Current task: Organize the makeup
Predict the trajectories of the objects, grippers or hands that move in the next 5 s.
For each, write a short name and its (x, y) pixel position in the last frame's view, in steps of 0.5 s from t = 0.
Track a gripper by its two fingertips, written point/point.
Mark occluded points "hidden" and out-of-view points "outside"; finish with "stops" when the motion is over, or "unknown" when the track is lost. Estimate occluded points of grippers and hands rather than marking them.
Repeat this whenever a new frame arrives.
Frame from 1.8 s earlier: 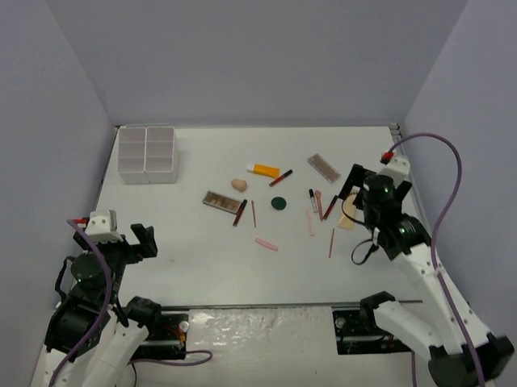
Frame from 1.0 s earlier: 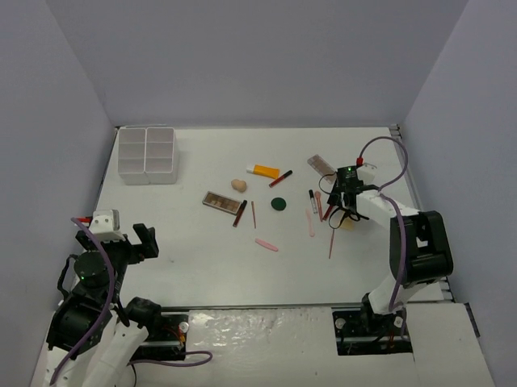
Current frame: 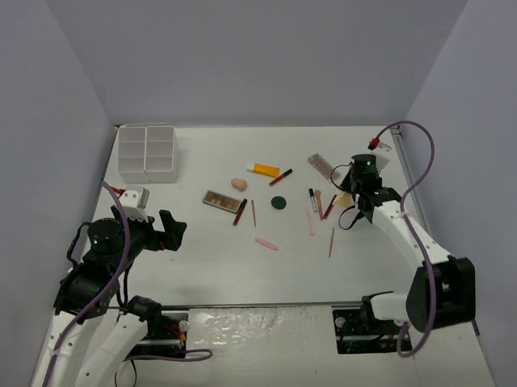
beige cosmetic tube: (348, 193) (317, 181) (297, 174) (293, 174) (290, 175) (289, 177) (286, 175) (285, 176) (285, 177) (285, 179) (272, 183)
robot's left gripper: (154, 219)/(186, 223) (208, 194)/(235, 200) (261, 196)/(282, 205) (274, 189)/(292, 196) (277, 187)/(292, 193) (277, 189)/(288, 193) (275, 191)/(293, 198) (274, 194)/(287, 199) (273, 191)/(286, 197) (277, 194)/(281, 195) (265, 194)/(268, 195)
robot's right gripper: (347, 180)/(351, 182) (308, 170)/(312, 172) (296, 165)/(299, 168) (290, 169)/(293, 172) (287, 172)/(289, 175) (287, 174)/(288, 177) (285, 171)/(286, 174) (284, 172)/(285, 176) (284, 173)/(285, 176) (285, 175)/(286, 178) (283, 168)/(298, 188)

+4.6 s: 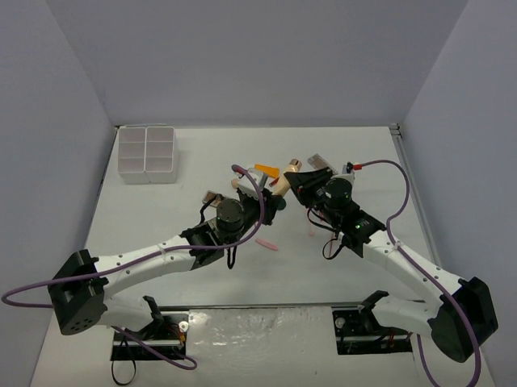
beige cosmetic tube: (285, 179) (269, 183) (196, 170) (135, 148) (126, 138) (128, 134) (128, 133) (129, 135) stops
robot's left gripper: (277, 194)/(281, 195) (263, 194)/(266, 195) (195, 184)/(198, 184) (124, 142)/(127, 140) (114, 131)/(116, 128) (121, 135)/(122, 133) (120, 131)/(121, 129) (122, 133)/(123, 131) (123, 137)/(125, 128) (124, 135)/(128, 123) (128, 137)/(134, 125)
robot's right gripper: (285, 174)/(286, 179) (285, 169)/(300, 188) (318, 155)/(343, 169) (320, 182)/(349, 191) (318, 192)/(348, 199) (318, 195)/(347, 202) (318, 197)/(347, 203) stops

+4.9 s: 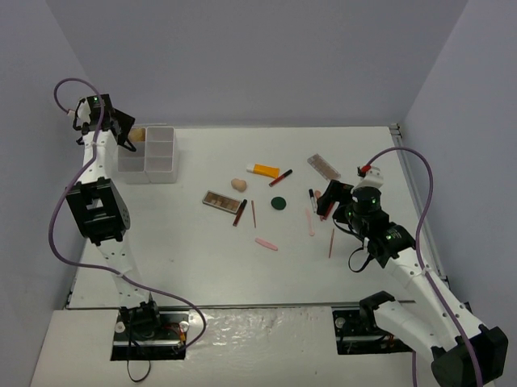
orange tube with white cap: (264, 170) (264, 170) (264, 170) (264, 170) (264, 170) (265, 171) (264, 172) (262, 174) (249, 201) (231, 243) (229, 250)
red lip gloss with black cap: (280, 178) (280, 178) (280, 178) (280, 178) (280, 178) (280, 178) (282, 181) (285, 185) (288, 188) stops
robot's left gripper: (128, 136)/(133, 125) (149, 145)/(174, 132) (161, 180)/(193, 179) (181, 172)/(211, 182) (158, 197)/(191, 205) (157, 199)/(190, 206) (159, 200)/(191, 207) (158, 200)/(191, 206) (151, 199)/(185, 205) (140, 212)/(175, 219) (166, 208)/(198, 218)
robot's right gripper: (318, 200)/(346, 206) (317, 198)/(346, 202) (288, 187)/(314, 181) (280, 188)/(303, 178) (259, 182)/(274, 168) (248, 177)/(261, 163) (250, 177)/(259, 166) (251, 172)/(256, 166) (228, 194)/(231, 186) (218, 259)/(219, 243) (241, 260)/(249, 232)

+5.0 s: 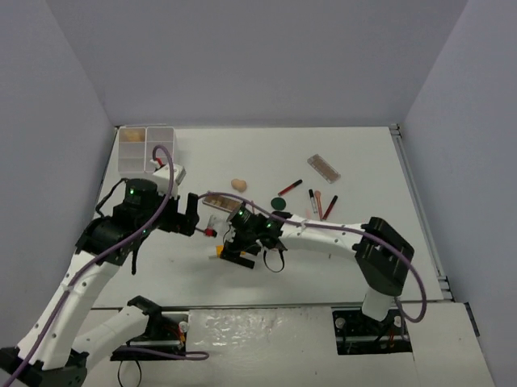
orange tube with white cap: (229, 250) (229, 250) (229, 250) (229, 250) (229, 250) (229, 250) (229, 250) (229, 250) (223, 228) hidden hidden
robot's left gripper: (166, 208)/(198, 218) (266, 186)/(290, 208) (281, 188)/(301, 213) (249, 191)/(270, 216) (229, 212)/(249, 237) (220, 238)/(235, 260) (221, 240)/(235, 259) (228, 244)/(235, 255) (233, 236)/(238, 242) (190, 174)/(199, 177) (133, 131)/(142, 129)
robot's right gripper: (241, 260)/(249, 231) (318, 255)/(344, 235) (324, 259)/(351, 240) (287, 227)/(316, 211) (283, 203)/(314, 195) (323, 197)/(356, 196) (320, 207)/(353, 205) (319, 209)/(352, 206) (320, 209)/(354, 206) (322, 209)/(355, 206) (316, 211)/(348, 205)

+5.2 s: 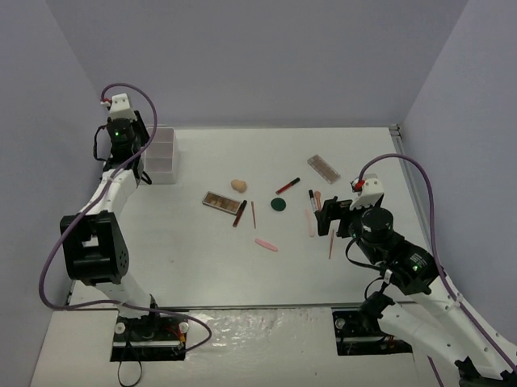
robot's left gripper: (131, 128)/(140, 126) (125, 117)/(134, 114) (132, 125)/(140, 122) (131, 126)/(141, 123) (129, 136)/(148, 129) (146, 115)/(175, 111) (171, 183)/(199, 183) (174, 207)/(201, 209) (169, 207)/(197, 209) stops
robot's right gripper: (316, 211)/(348, 205) (319, 211)/(352, 204) (319, 213)/(351, 205) (317, 214)/(349, 206) (317, 215)/(349, 207) (312, 215)/(343, 208) (294, 215)/(324, 214) (303, 204)/(327, 209) (332, 203)/(344, 208) (328, 201)/(336, 205) (330, 205)/(333, 207)

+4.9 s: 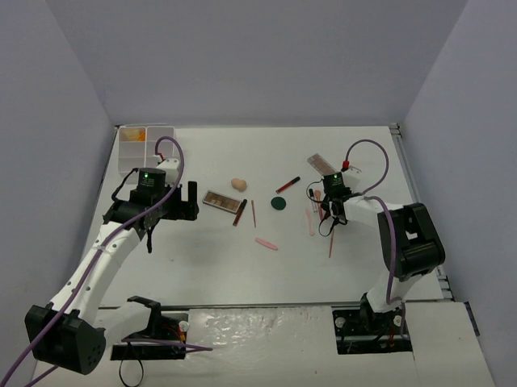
dark red lip gloss with black cap: (329, 207) (302, 197) (274, 194) hidden hidden (256, 202) (195, 189) (146, 173) (129, 153) (130, 151) hidden
robot's left gripper: (169, 207)/(197, 210) (184, 204)/(209, 205) (227, 189)/(244, 190) (246, 192)/(263, 193) (258, 196)/(265, 197) (258, 195)/(262, 195) (200, 179)/(204, 178) (130, 164)/(133, 161) (119, 146)/(122, 143) (121, 140)/(124, 137) (119, 154)/(134, 141)
robot's right gripper: (330, 205)/(333, 207) (313, 185)/(318, 186) (267, 203)/(270, 200) (255, 205)/(258, 202) (254, 205)/(257, 202) (248, 212)/(265, 193) (269, 218)/(293, 199) (282, 224)/(308, 211) (281, 231)/(306, 217) stops

